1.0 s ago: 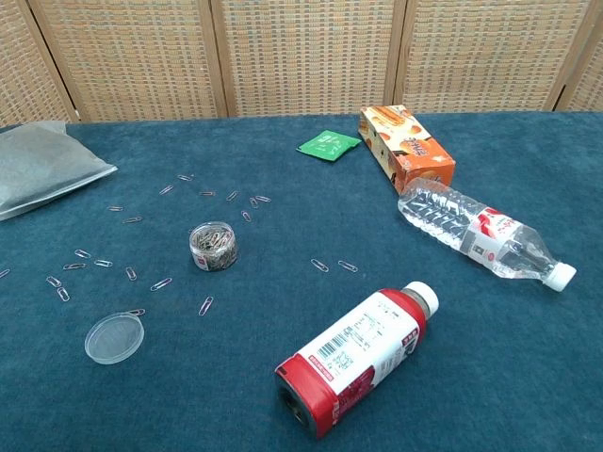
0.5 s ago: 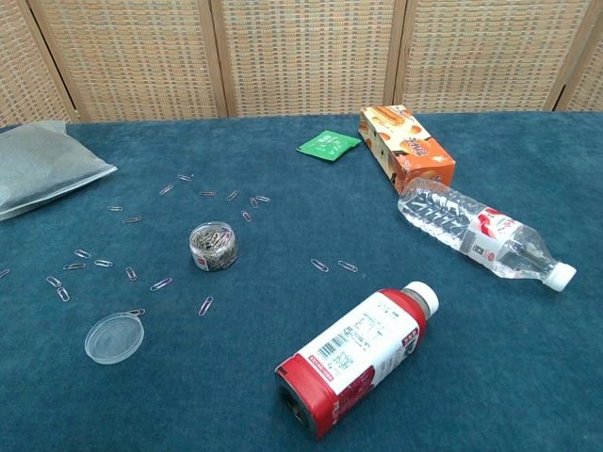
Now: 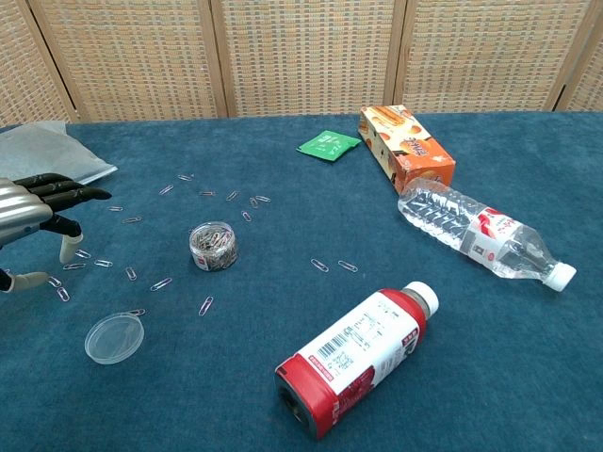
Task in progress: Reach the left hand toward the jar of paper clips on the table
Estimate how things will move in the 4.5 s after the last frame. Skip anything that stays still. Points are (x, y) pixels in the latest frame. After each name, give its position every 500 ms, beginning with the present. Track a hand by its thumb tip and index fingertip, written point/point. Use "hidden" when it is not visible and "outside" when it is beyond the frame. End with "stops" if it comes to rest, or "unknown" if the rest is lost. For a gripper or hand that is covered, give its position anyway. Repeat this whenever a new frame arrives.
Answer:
silver paper clip: (63, 294) (63, 294) (63, 294) (64, 295) (53, 293) (66, 258) (147, 204) (206, 227) (210, 235) (211, 236)
silver and black robot hand: (46, 277)/(64, 262) (45, 291)/(62, 279) (52, 299)/(69, 287) (56, 302)/(72, 292) (56, 297)/(57, 292) (70, 261)/(68, 255) (151, 208)/(148, 202) (210, 230)/(209, 224) (208, 231)/(215, 220) (188, 211)/(227, 143)

